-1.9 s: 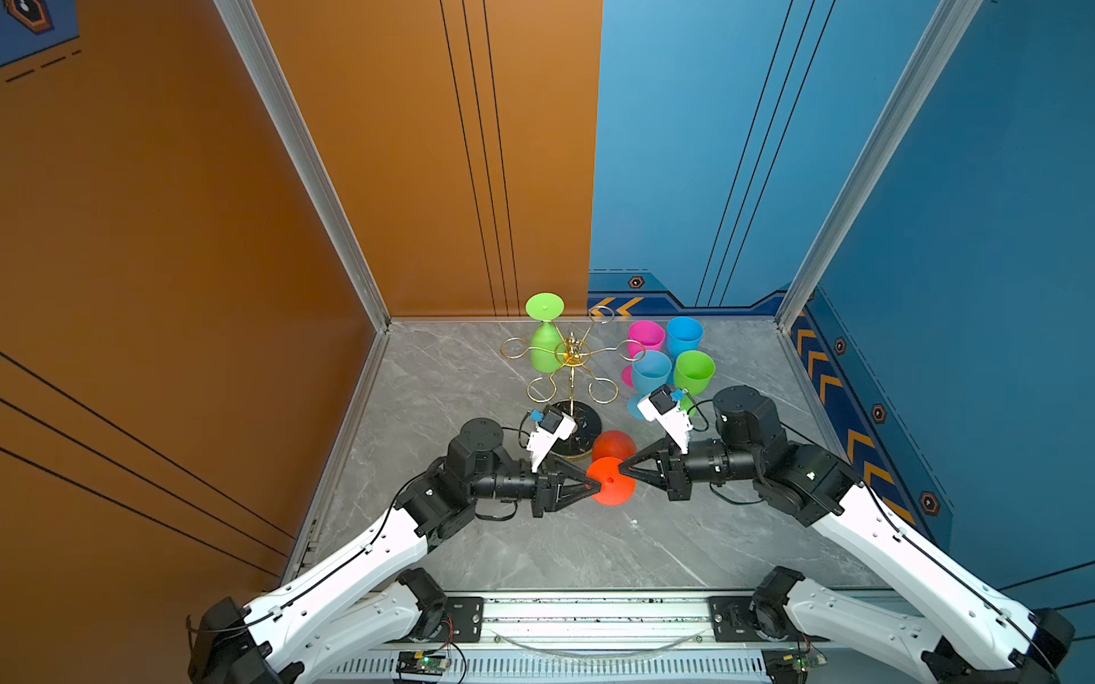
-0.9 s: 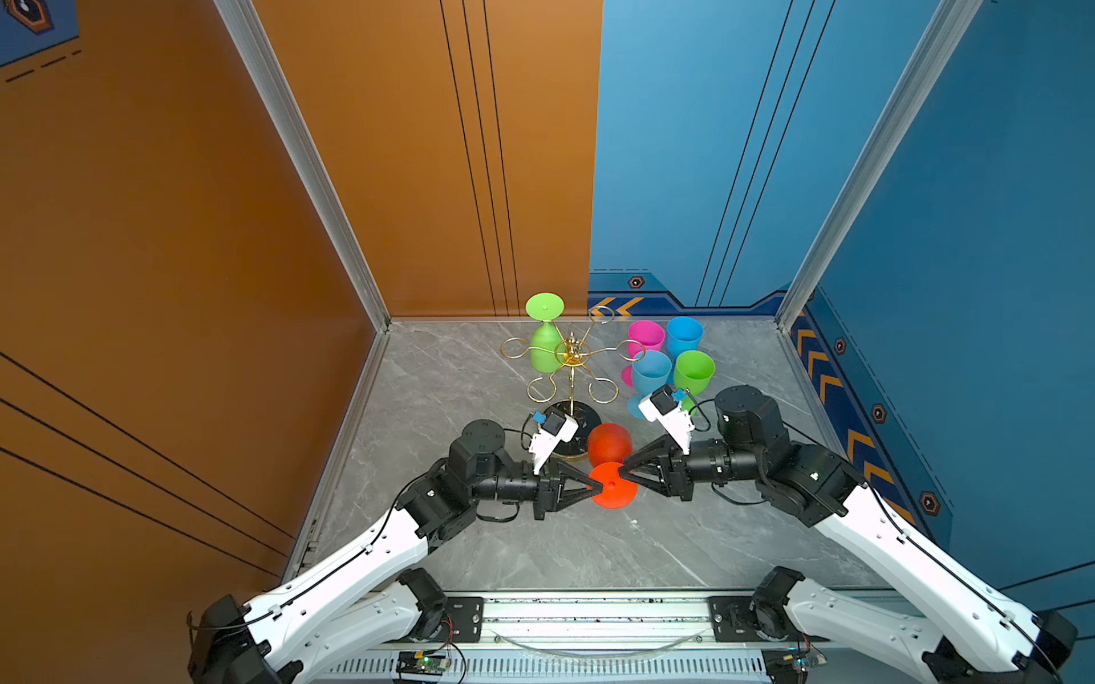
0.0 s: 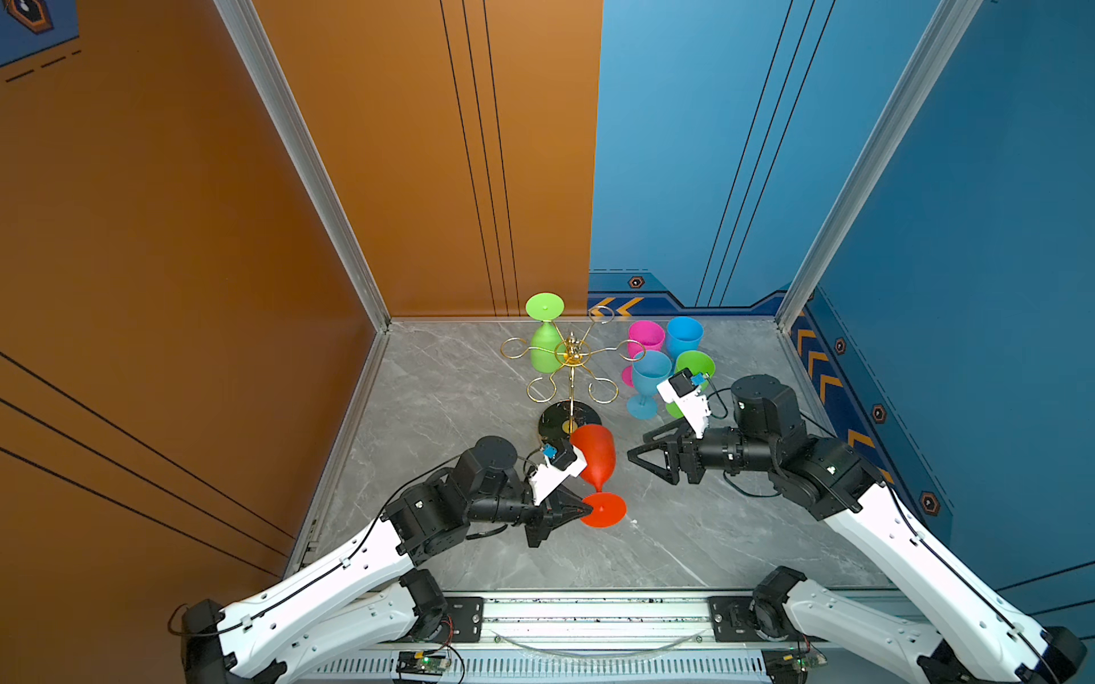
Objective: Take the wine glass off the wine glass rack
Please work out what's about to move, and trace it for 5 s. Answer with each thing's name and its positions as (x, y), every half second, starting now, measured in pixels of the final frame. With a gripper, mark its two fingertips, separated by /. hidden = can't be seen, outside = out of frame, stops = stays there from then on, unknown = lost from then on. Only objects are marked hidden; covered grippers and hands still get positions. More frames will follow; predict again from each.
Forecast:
red wine glass: (597, 472) (597, 470) (592, 460) (597, 474) (600, 477) (600, 471) (602, 467) (602, 467) (602, 470) (609, 463) (626, 450)
robot's left gripper: (590, 509)/(591, 511) (585, 520)/(586, 522) (575, 517)/(575, 519) (572, 529)/(572, 531) (569, 525)/(568, 527) (568, 517)/(567, 519) (566, 510)/(566, 511) (566, 508)/(565, 509) (569, 505)/(563, 517) (572, 501)/(565, 534) (565, 479)/(572, 526)
robot's right gripper: (629, 455)/(644, 439) (635, 443)/(652, 432) (639, 425)/(657, 420) (636, 418)/(653, 418) (633, 421)/(649, 422) (632, 427)/(644, 428) (626, 433)/(635, 434) (626, 438)/(628, 438) (627, 441)/(628, 441) (634, 434)/(635, 434) (653, 423)/(654, 423)

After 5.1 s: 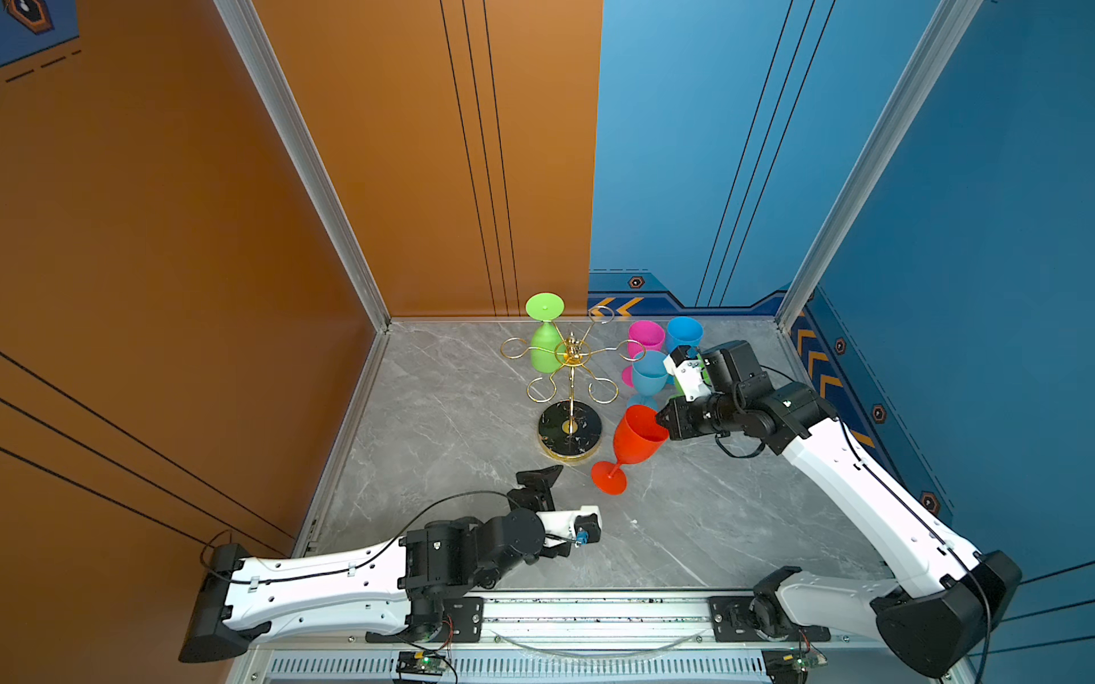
red wine glass: (631, 446) (644, 435) (650, 426) (649, 416) stops
robot's left gripper: (560, 467)/(572, 515) (530, 434)/(562, 476) (503, 423)/(546, 452) (475, 418)/(522, 435) (461, 420)/(510, 433) (458, 423)/(507, 435) (452, 422)/(502, 433) (448, 420)/(498, 429) (448, 419)/(498, 429) (446, 415)/(496, 423) (440, 403)/(489, 405)
robot's right gripper: (658, 419)/(659, 419) (671, 410)/(672, 410) (674, 403)/(675, 403) (674, 393)/(675, 392) (673, 388)/(674, 388) (672, 385)/(673, 385) (675, 381)/(676, 381) (674, 385)/(675, 385) (674, 389)/(675, 389) (667, 389)/(681, 388) (664, 380)/(699, 377)

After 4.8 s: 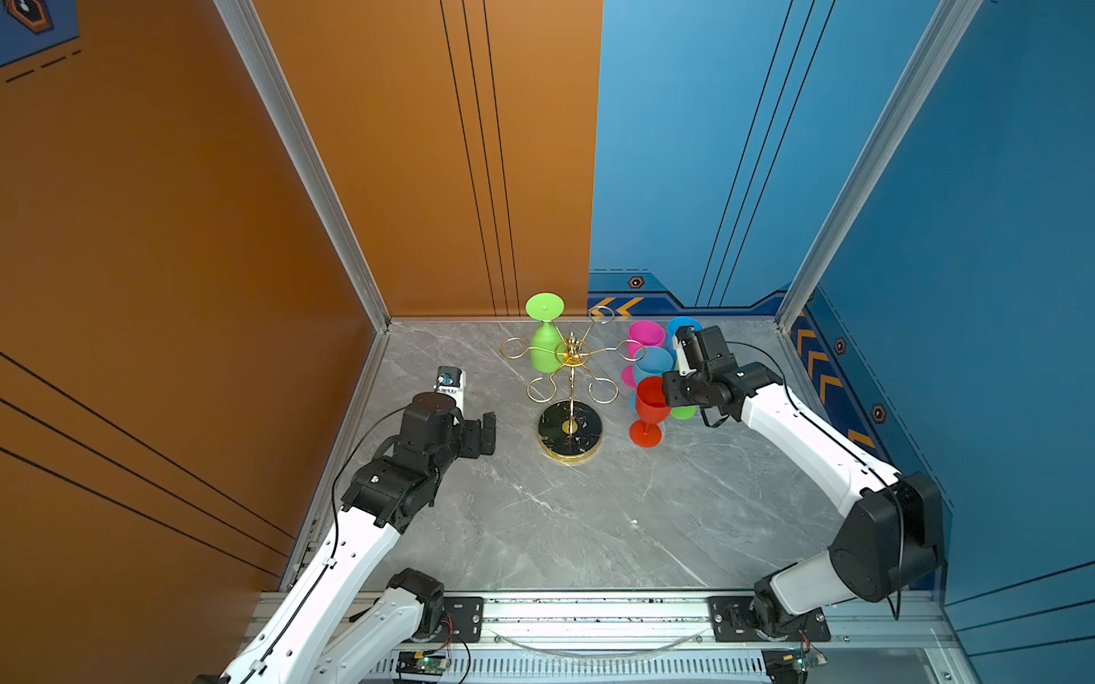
robot's left gripper: (443, 411)/(492, 416) (435, 388)/(483, 387) (450, 355)/(493, 351) (468, 337)/(505, 331) (484, 322)/(512, 312) (506, 311)/(524, 300) (523, 311)/(534, 303) (530, 308)/(535, 304) stops
robot's right gripper: (663, 387)/(688, 385) (668, 388)/(705, 385) (670, 415)/(706, 410) (676, 424)/(711, 418) (679, 425)/(715, 419) (683, 429)/(719, 423) stops

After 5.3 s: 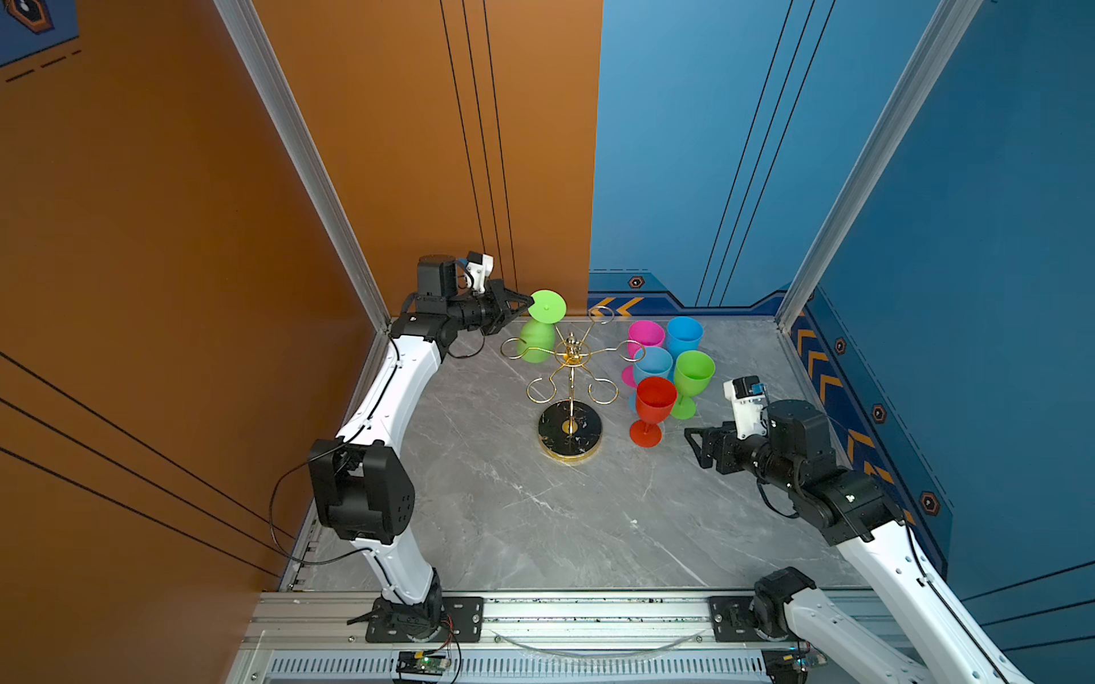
green wine glass: (541, 328) (546, 327) (549, 325) (556, 326) (563, 323) (563, 304) (530, 299) (482, 311) (462, 344) (463, 379) (482, 406)
robot's left gripper: (533, 301)/(534, 300) (537, 299)/(537, 298) (539, 301)/(540, 300) (549, 305)/(550, 304) (553, 295)/(554, 295) (548, 278)/(549, 277) (520, 274)/(520, 273) (480, 287)/(481, 286) (465, 321)/(467, 321) (461, 367)/(462, 366) (478, 390)/(479, 390)

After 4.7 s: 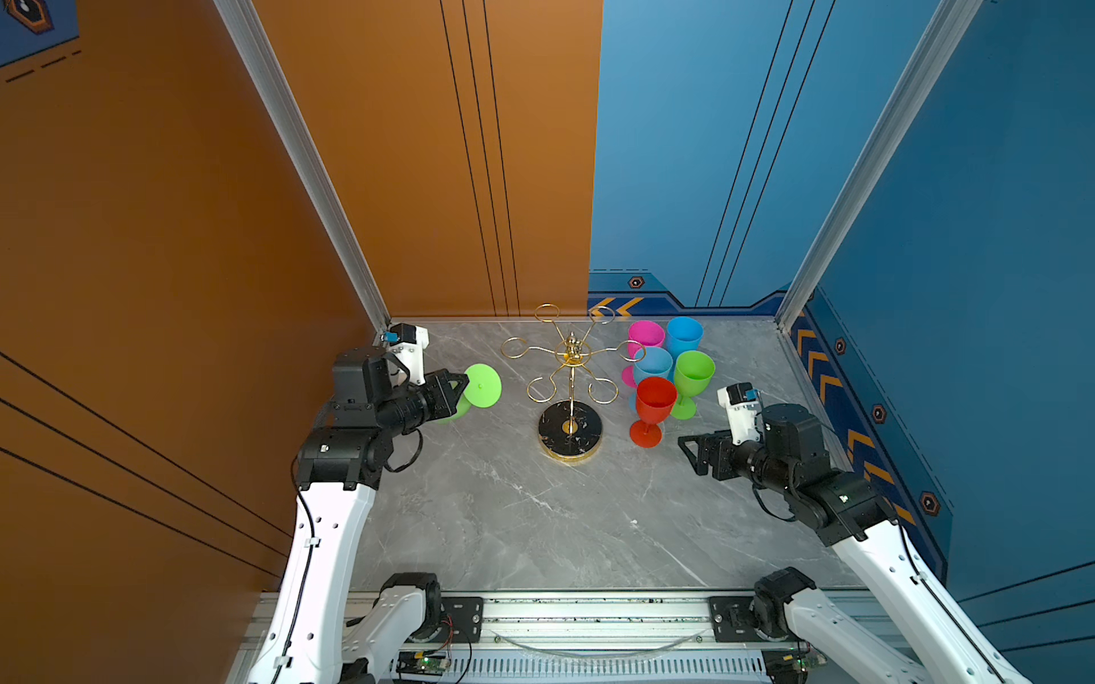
green wine glass: (465, 392) (493, 416) (524, 451) (556, 487) (578, 495) (592, 485) (602, 473) (611, 469) (620, 461) stops
robot's left gripper: (465, 379)/(466, 378) (490, 404)/(491, 404) (528, 445)/(529, 446) (563, 490)/(563, 492) (583, 513)/(584, 515) (599, 521)/(599, 523) (601, 523)/(601, 525) (602, 525)/(601, 527) (605, 517)/(605, 518) stops
robot's right gripper: (680, 441)/(714, 435) (679, 442)/(712, 437) (677, 443)/(711, 438) (673, 446)/(706, 441) (667, 451)/(700, 446) (664, 453)/(698, 447) (659, 443)/(692, 439) (657, 428)/(686, 425) (647, 420)/(673, 419) (643, 422)/(661, 421) (643, 424)/(652, 424)

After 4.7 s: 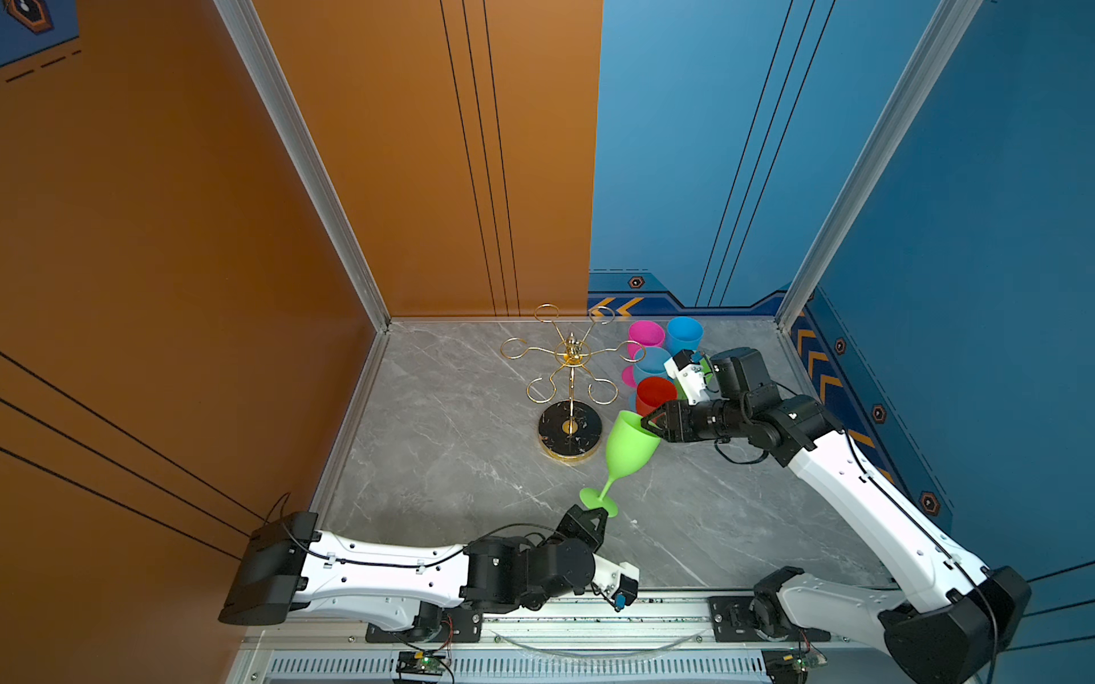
green wine glass: (624, 457) (624, 457) (624, 458) (626, 457) (635, 453) (645, 446) (655, 445) (671, 445) (690, 438) (704, 431) (702, 421)
robot's left gripper: (604, 511)/(604, 512) (602, 509)/(601, 510) (600, 510)/(599, 510) (603, 505)/(597, 513) (607, 503)/(599, 524) (597, 485)/(602, 529) (568, 463)/(593, 508) (533, 448)/(570, 485) (505, 440)/(547, 468) (485, 431)/(530, 452) (466, 421)/(512, 434)
robot's right gripper: (642, 423)/(656, 423) (643, 425)/(649, 424) (647, 426)/(648, 426) (648, 428)/(649, 428) (656, 425)/(657, 424) (669, 417)/(670, 417) (681, 417)/(683, 417) (698, 419)/(699, 419) (718, 415)/(719, 415) (733, 411)/(735, 411) (731, 402)/(732, 402)

